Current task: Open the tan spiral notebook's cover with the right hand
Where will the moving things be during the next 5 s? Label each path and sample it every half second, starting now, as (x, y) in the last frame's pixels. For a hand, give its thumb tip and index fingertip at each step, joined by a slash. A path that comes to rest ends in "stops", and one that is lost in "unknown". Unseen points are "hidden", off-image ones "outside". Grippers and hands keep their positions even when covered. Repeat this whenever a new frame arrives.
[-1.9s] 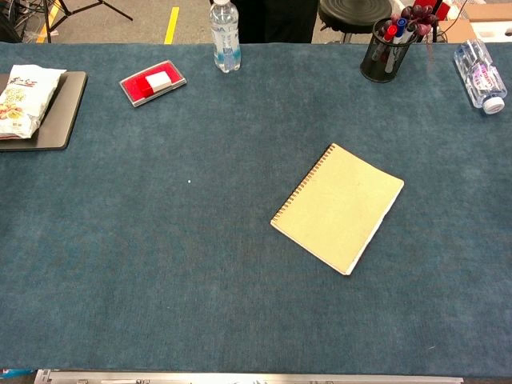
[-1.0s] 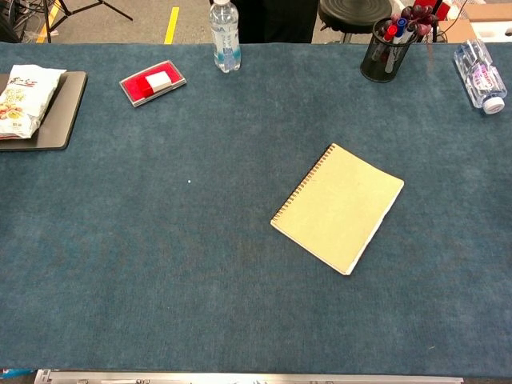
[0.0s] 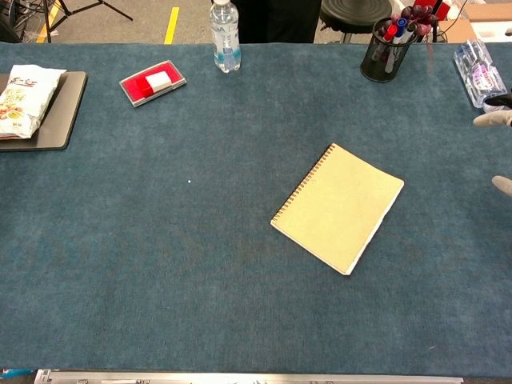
tan spiral notebook: (338, 209) (338, 209) (338, 209) (338, 209) (338, 209) (338, 209) (338, 209) (335, 207) (330, 204) (325, 200) (324, 198)
right robot hand: (494, 179)/(475, 122) (448, 203)/(421, 143) (423, 223)/(393, 167) (398, 233)/(367, 182) (391, 233)/(360, 184) (387, 234)/(356, 185) (384, 230)/(354, 180) (378, 225)/(349, 176) (371, 218)/(343, 170) (366, 209)/(340, 165) (366, 201)/(343, 168)

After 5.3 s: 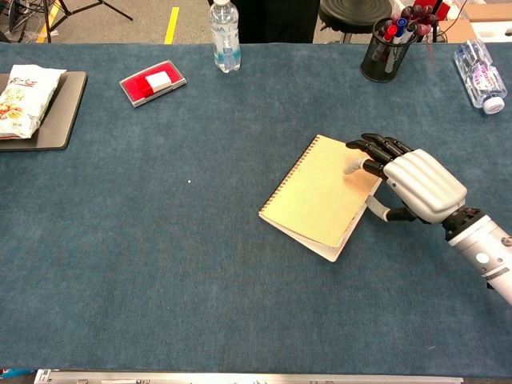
tan spiral notebook: (323, 197) (325, 198) (342, 204) (367, 224) (388, 244) (393, 245) (388, 237) (381, 230) (368, 221) (356, 223) (354, 226)
right robot hand: (366, 198)/(346, 171) (368, 193)/(354, 184) (383, 188)/(369, 184) (409, 195)/(394, 194) (421, 197)/(407, 196) (413, 184)/(400, 180) (401, 168)/(382, 158) (390, 162)/(363, 130) (374, 164)/(350, 101) (373, 165)/(353, 92) (446, 155)/(436, 68)

